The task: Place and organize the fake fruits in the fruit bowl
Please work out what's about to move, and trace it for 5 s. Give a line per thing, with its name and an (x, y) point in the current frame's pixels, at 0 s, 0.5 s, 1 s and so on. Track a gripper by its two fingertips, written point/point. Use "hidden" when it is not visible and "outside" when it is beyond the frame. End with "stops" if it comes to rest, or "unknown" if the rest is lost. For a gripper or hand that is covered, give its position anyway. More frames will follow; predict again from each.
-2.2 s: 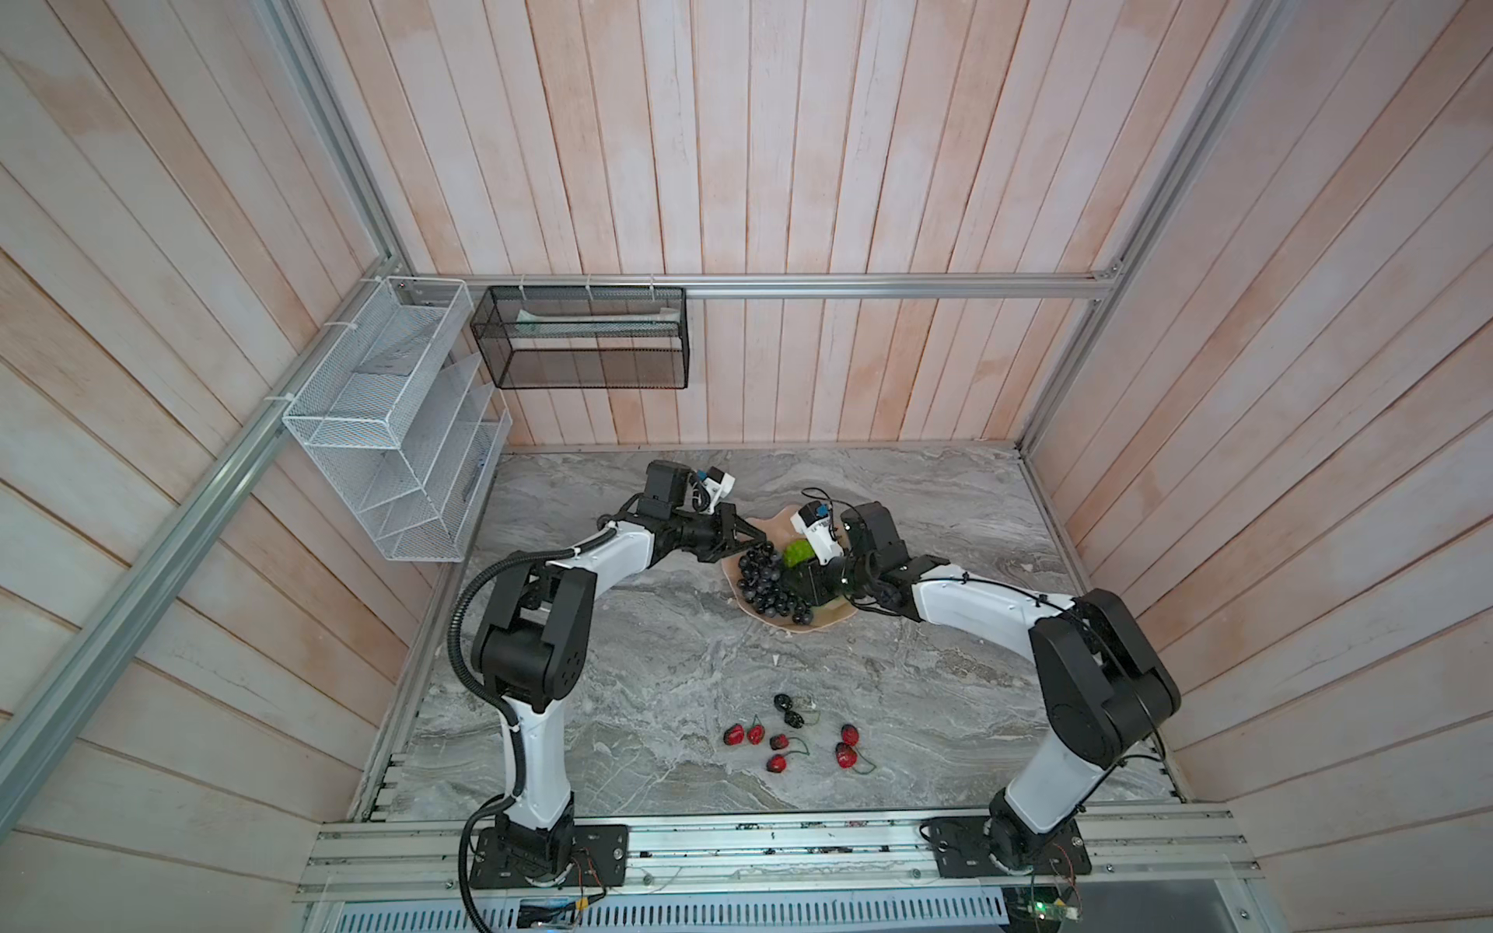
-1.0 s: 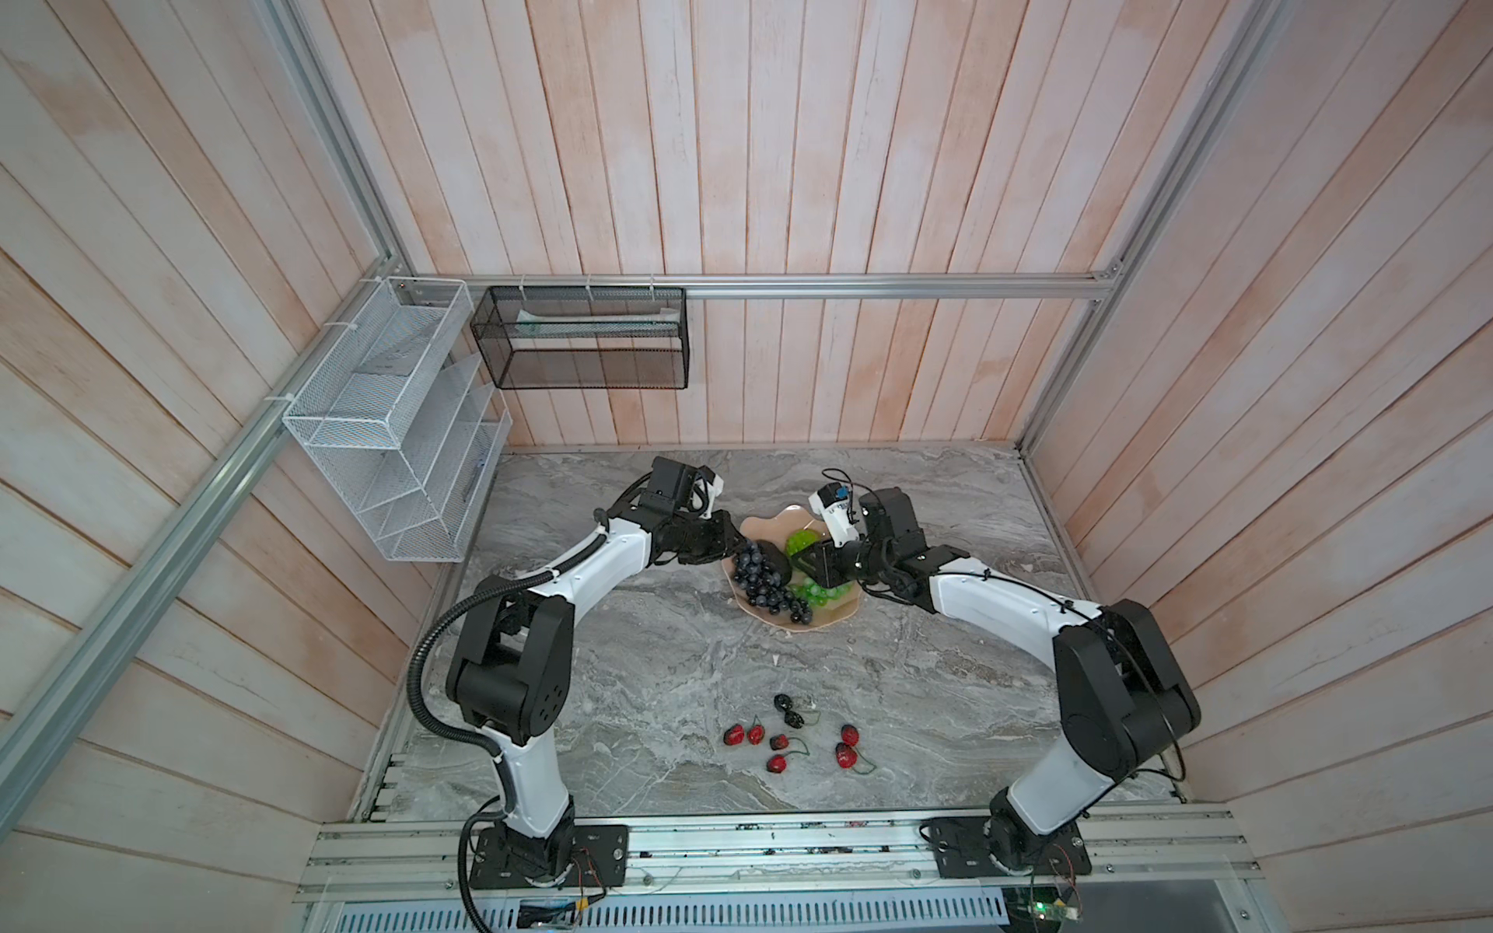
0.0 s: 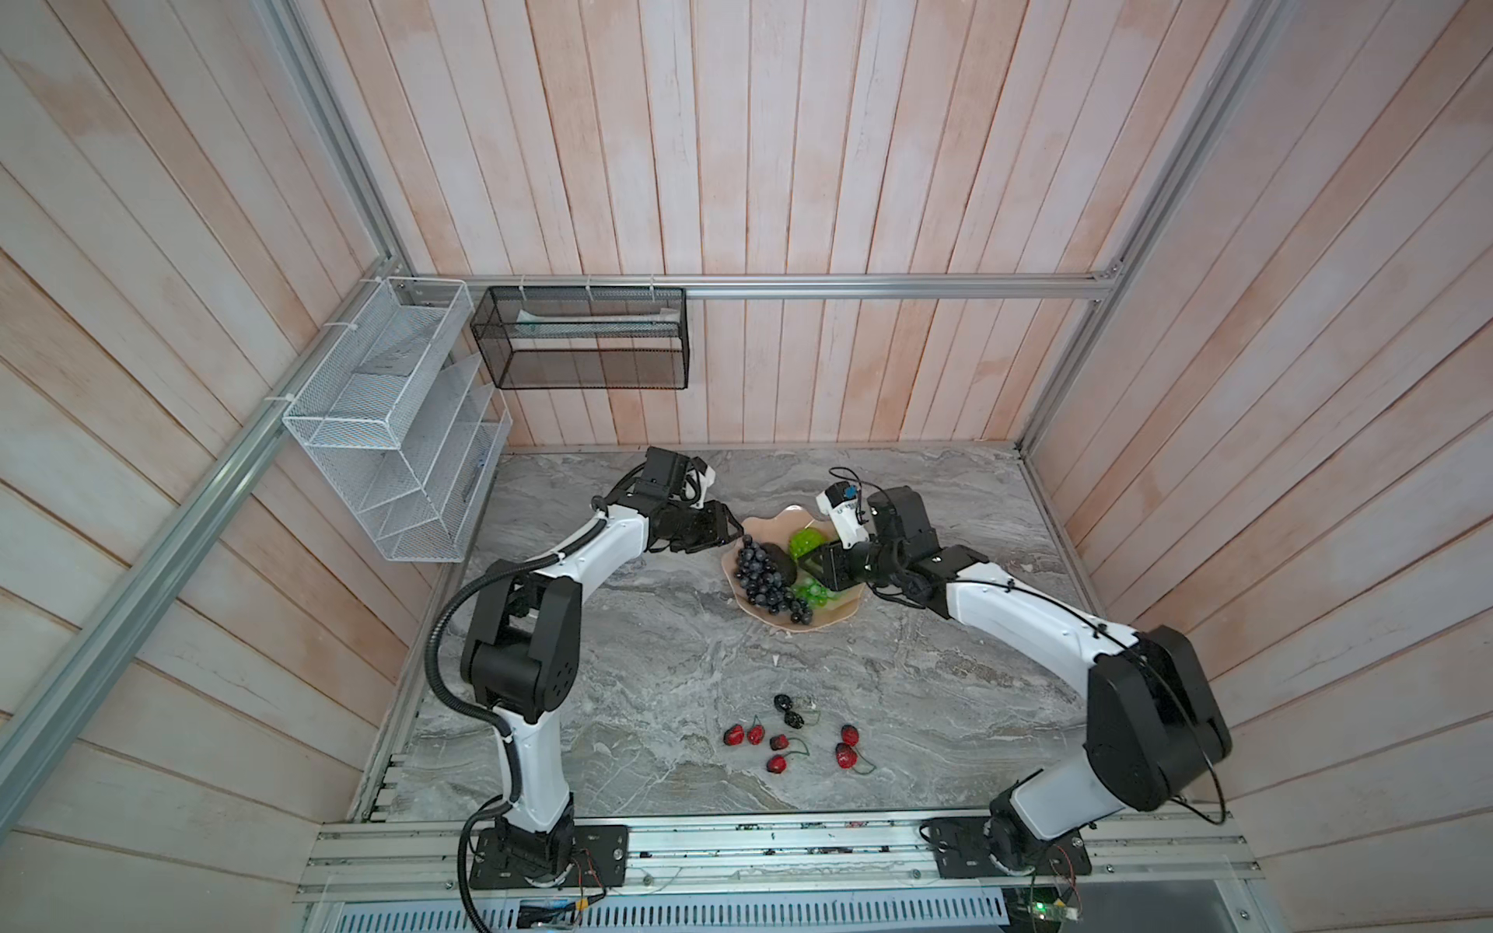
red cherry pair: (744, 730) (744, 730) (744, 730) (744, 730) (736, 732) (732, 732) (732, 735) (732, 735) (743, 721) (771, 644) (796, 564)
robot's left gripper: (725, 537)/(744, 532) (724, 606)/(746, 604) (737, 686)/(767, 692) (746, 706)/(774, 714) (753, 707)/(760, 709) (745, 702)/(764, 709) (730, 707)/(757, 720) (742, 714)/(754, 720) (750, 714)/(750, 714) (772, 617)/(772, 617) (798, 547)/(798, 547)
robot's right gripper: (799, 562)/(810, 558) (825, 672)/(848, 668) (844, 716)/(870, 715) (836, 692)/(862, 691) (845, 685)/(869, 685) (841, 677)/(864, 676) (837, 678)/(860, 676) (833, 676)/(856, 674) (830, 676)/(853, 675) (841, 649)/(864, 647) (847, 643)/(870, 642)

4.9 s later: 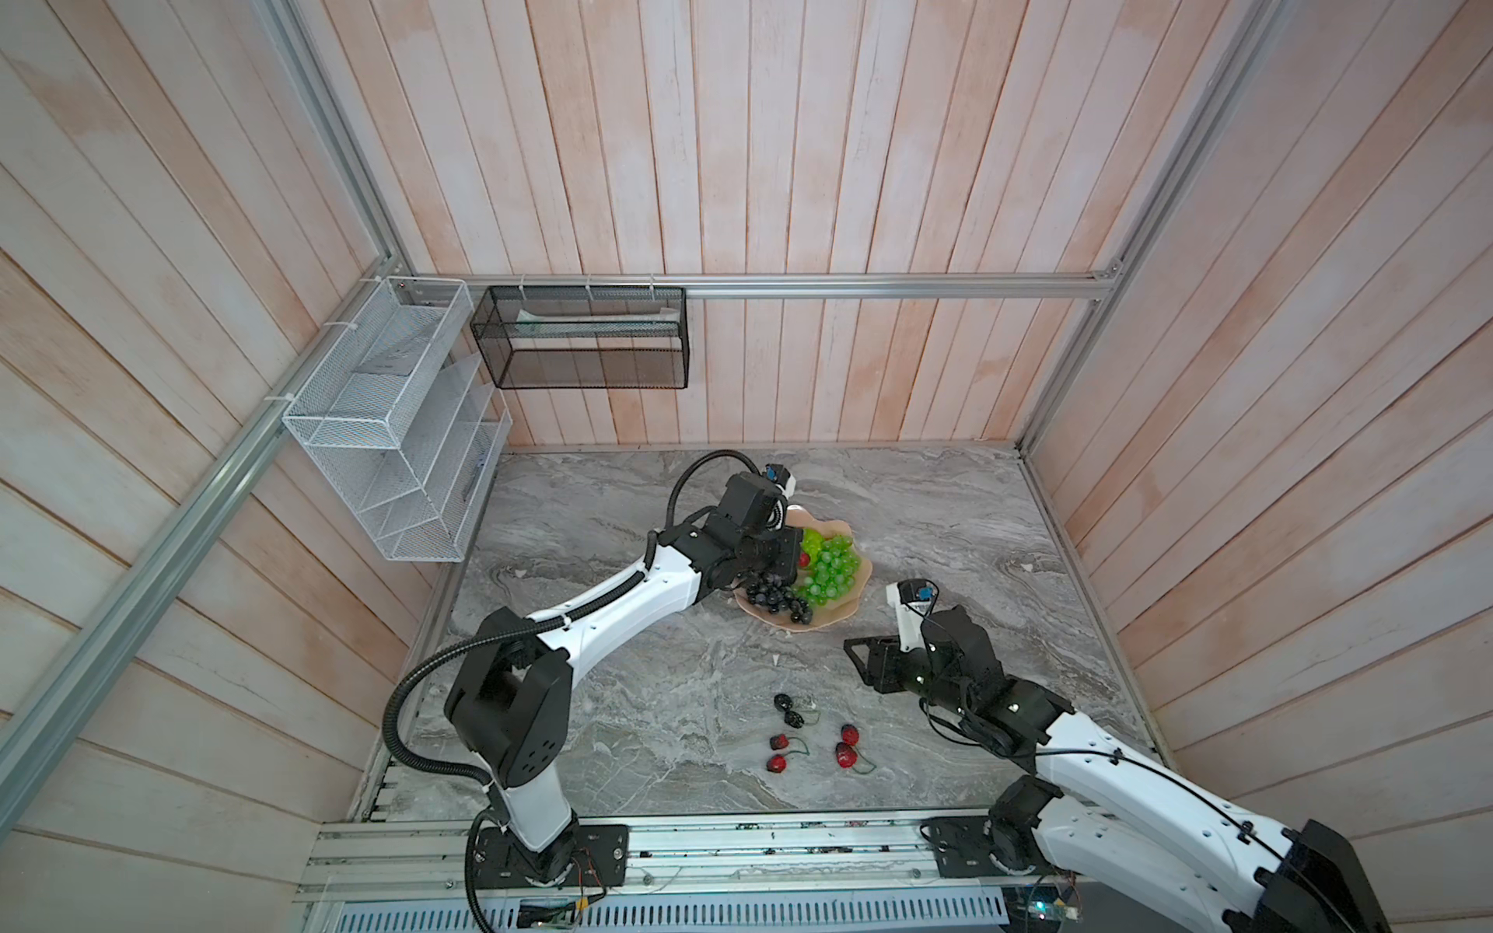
robot's left gripper: (797, 545)/(797, 545) (806, 556)/(807, 556) (795, 551)/(810, 556) (785, 529)/(810, 536) (734, 578)/(769, 581) (695, 605)/(734, 604) (689, 616)/(727, 615) stops
robot's right gripper: (846, 644)/(869, 642) (855, 639)/(878, 639) (855, 640)/(878, 639) (855, 624)/(878, 622) (848, 619)/(872, 617) (873, 658)/(902, 664) (876, 714)/(904, 723) (866, 752)/(889, 757) (862, 759)/(877, 762) (860, 758)/(866, 759) (865, 756)/(866, 756)

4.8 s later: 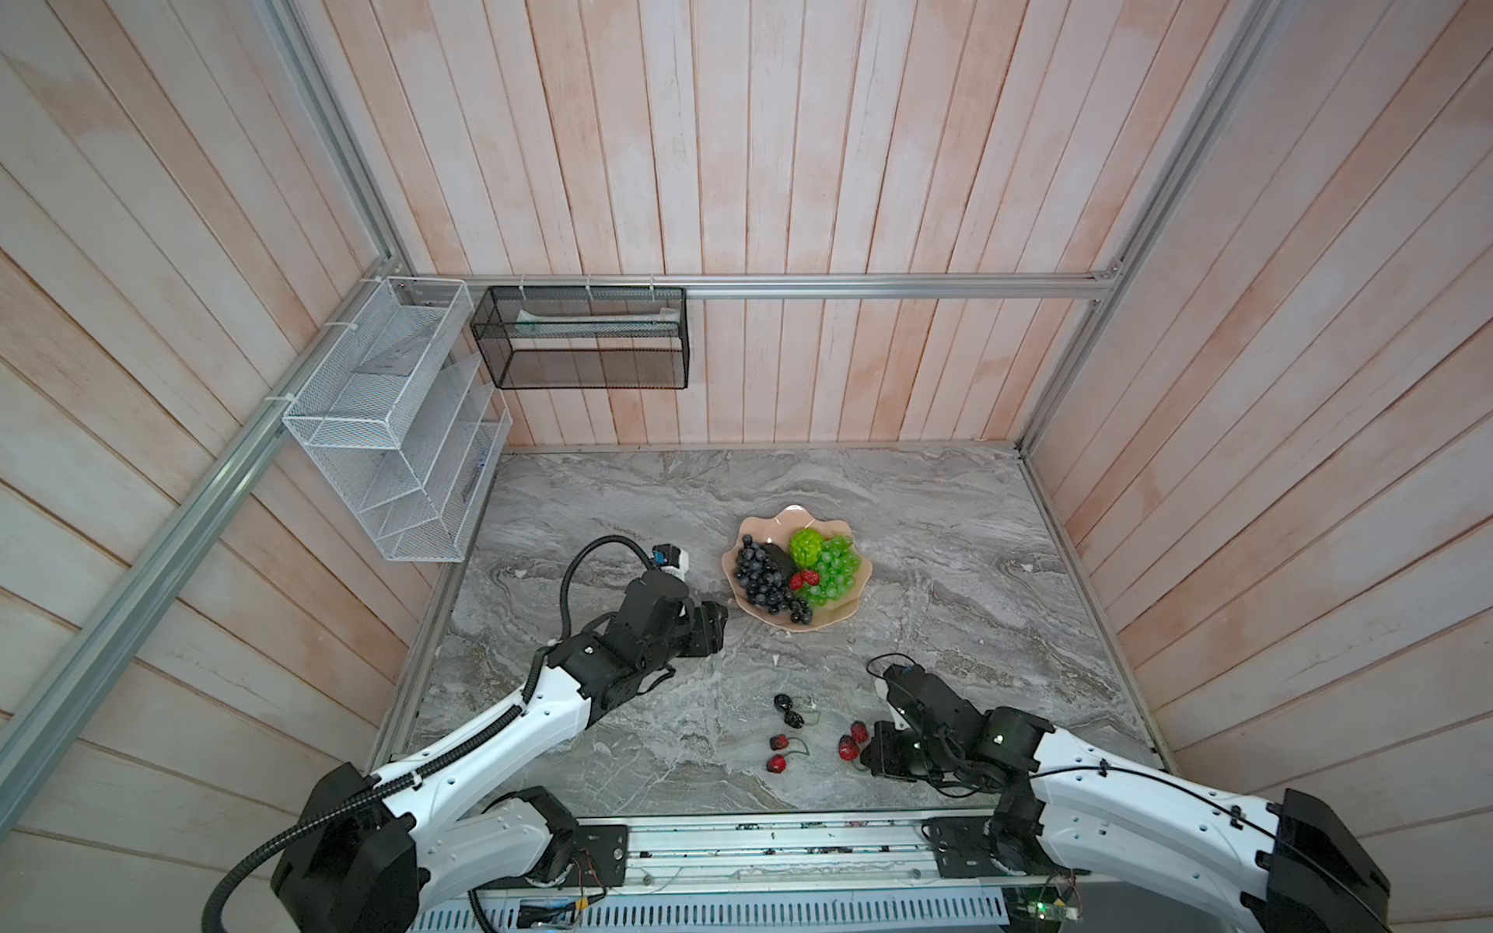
red cherry pair: (854, 742) (854, 681) (818, 615) (788, 563) (788, 568) stops
robot's left gripper: (687, 614)/(725, 612) (686, 614)/(724, 613) (668, 610)/(707, 606) (658, 611)/(698, 606) (658, 614)/(699, 609) (677, 616)/(717, 612) (709, 661)/(745, 661) (745, 725)/(781, 742) (792, 725)/(812, 754) (791, 735)/(804, 766) (791, 741)/(801, 768)
robot's right gripper: (863, 758)/(863, 758) (859, 697)/(859, 697) (816, 595)/(816, 595) (794, 574)/(794, 573) (792, 569)/(799, 568) (798, 537)/(818, 531) (823, 599)/(843, 592) (833, 671)/(855, 664) (857, 650)/(882, 649) stops

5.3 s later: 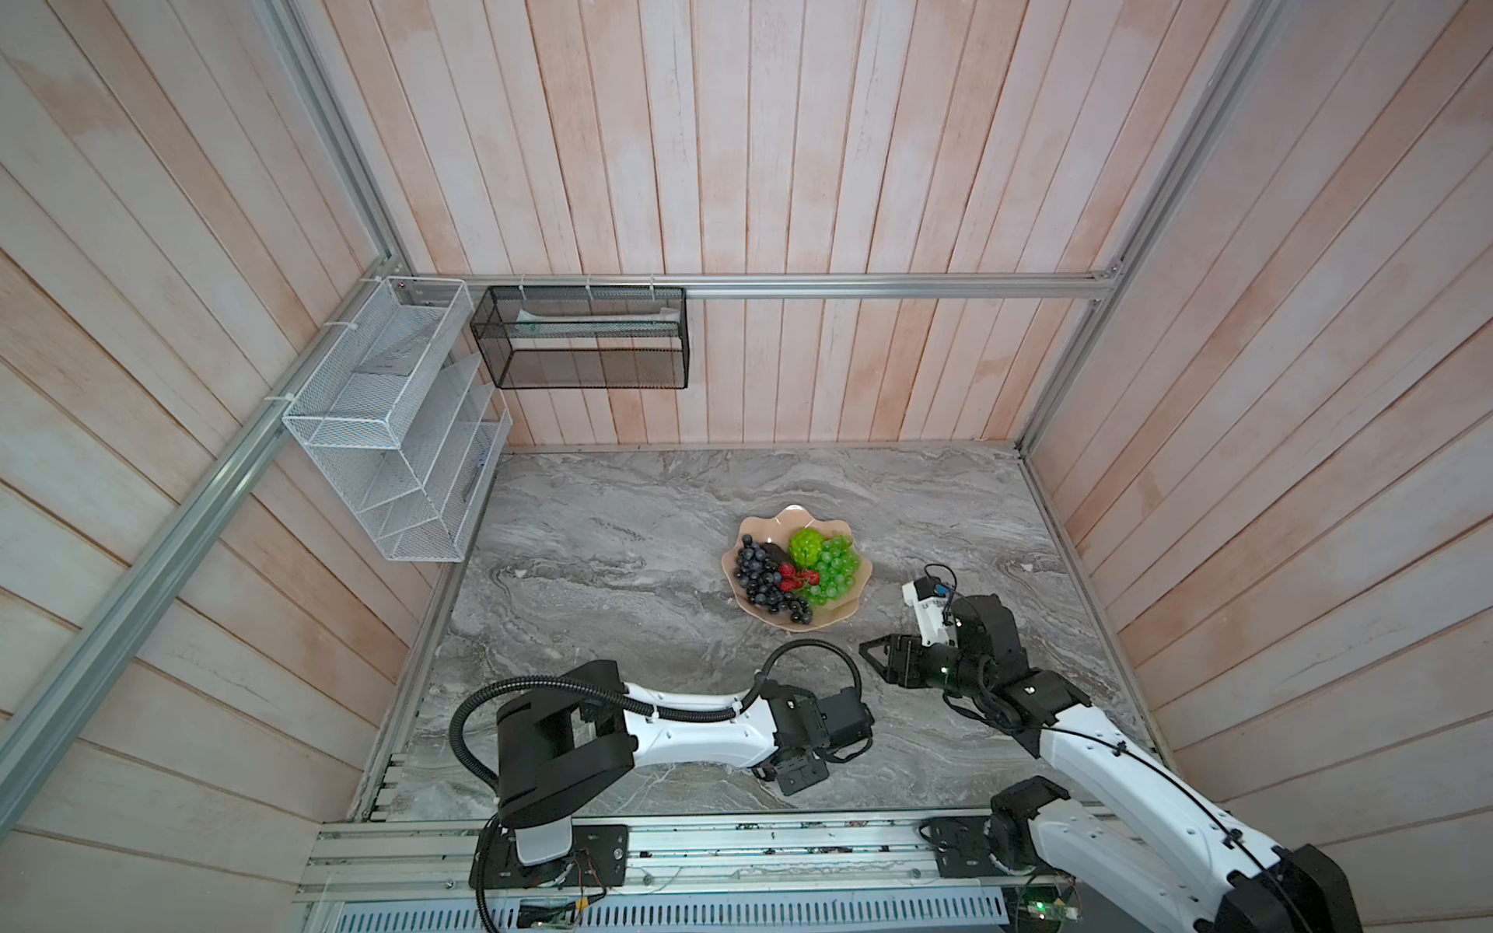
robot's left gripper: (794, 749)/(799, 760) (793, 753)/(793, 753) (784, 683)/(784, 683) (770, 567)/(770, 567) (793, 520)/(793, 520) (791, 517)/(791, 517) (786, 520)/(787, 520) (784, 523)/(797, 527) (779, 518)/(795, 522) (737, 571)/(762, 579) (721, 595)/(746, 601)
robot's right gripper: (861, 648)/(884, 649) (860, 644)/(881, 645) (858, 639)/(880, 640) (854, 636)/(875, 637) (851, 626)/(872, 627) (849, 629)/(870, 630) (847, 631)/(869, 632) (848, 628)/(870, 628) (851, 636)/(874, 636) (829, 714)/(853, 716) (810, 719)/(832, 727)

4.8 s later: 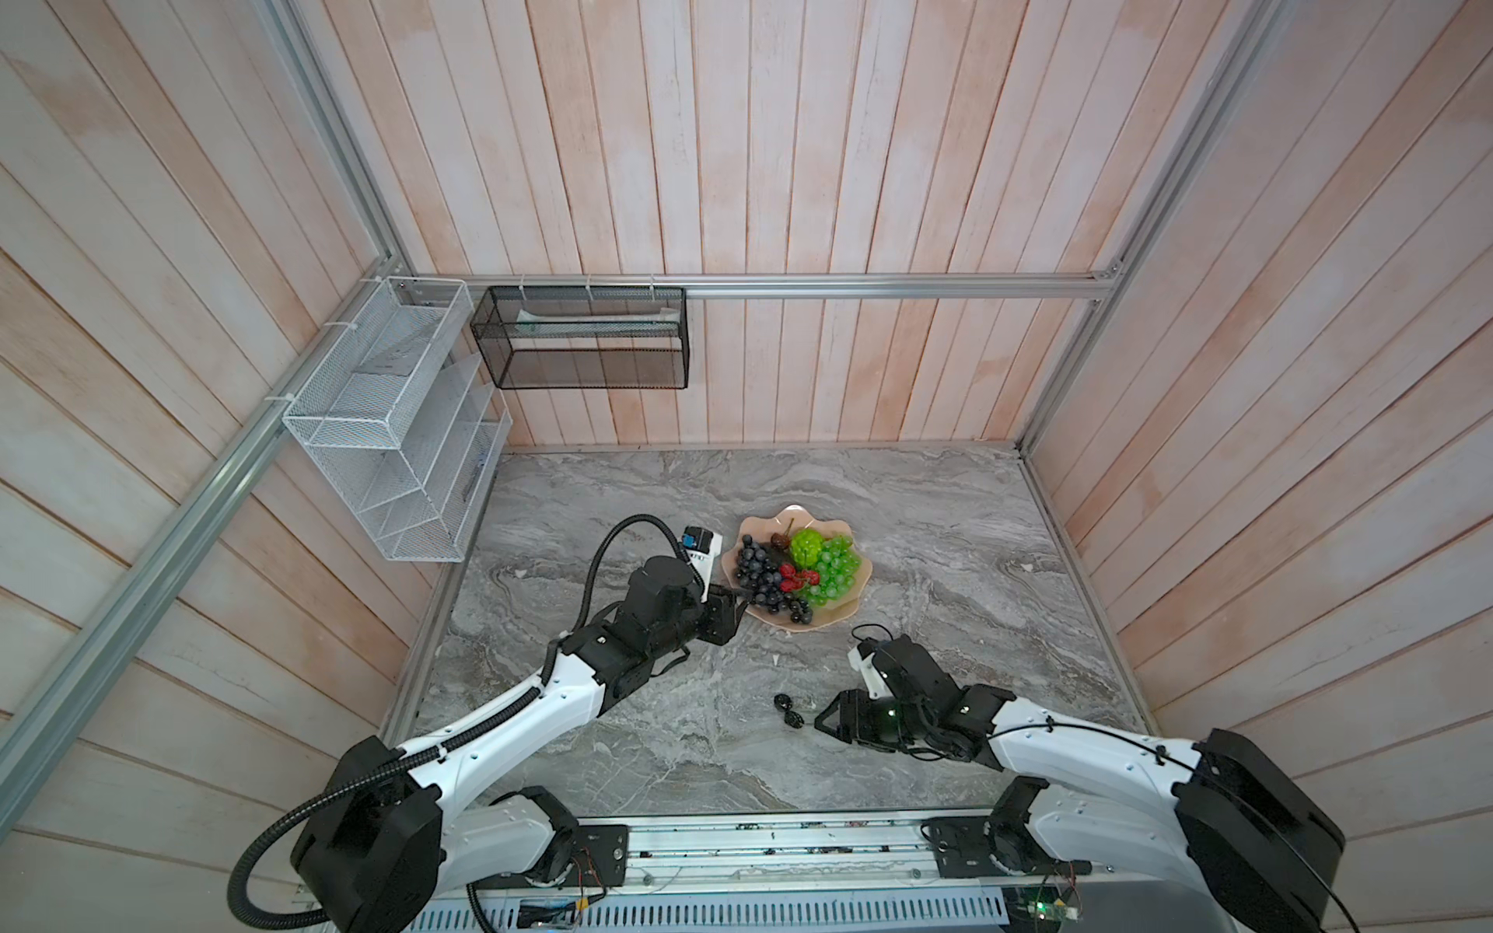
black cherry pair: (788, 709) (788, 709) (791, 701) (800, 678) (810, 655) (802, 558) (786, 541) (777, 545) stops
robot's left gripper: (725, 589)/(750, 595) (716, 596)/(741, 602) (704, 596)/(729, 604) (702, 596)/(728, 603) (699, 598)/(725, 603) (686, 587)/(714, 591) (678, 591)/(707, 593) (673, 591)/(707, 593) (639, 589)/(690, 579) (561, 597)/(620, 588) (535, 580)/(593, 570)
robot's right gripper: (817, 723)/(841, 730) (799, 710)/(819, 719) (788, 701)/(799, 707) (797, 698)/(797, 698) (815, 634)/(816, 634) (800, 529)/(801, 529) (777, 525)/(777, 525) (769, 526)/(782, 527) (817, 508)/(860, 501) (943, 536)/(1004, 532) (961, 570)/(1017, 575)

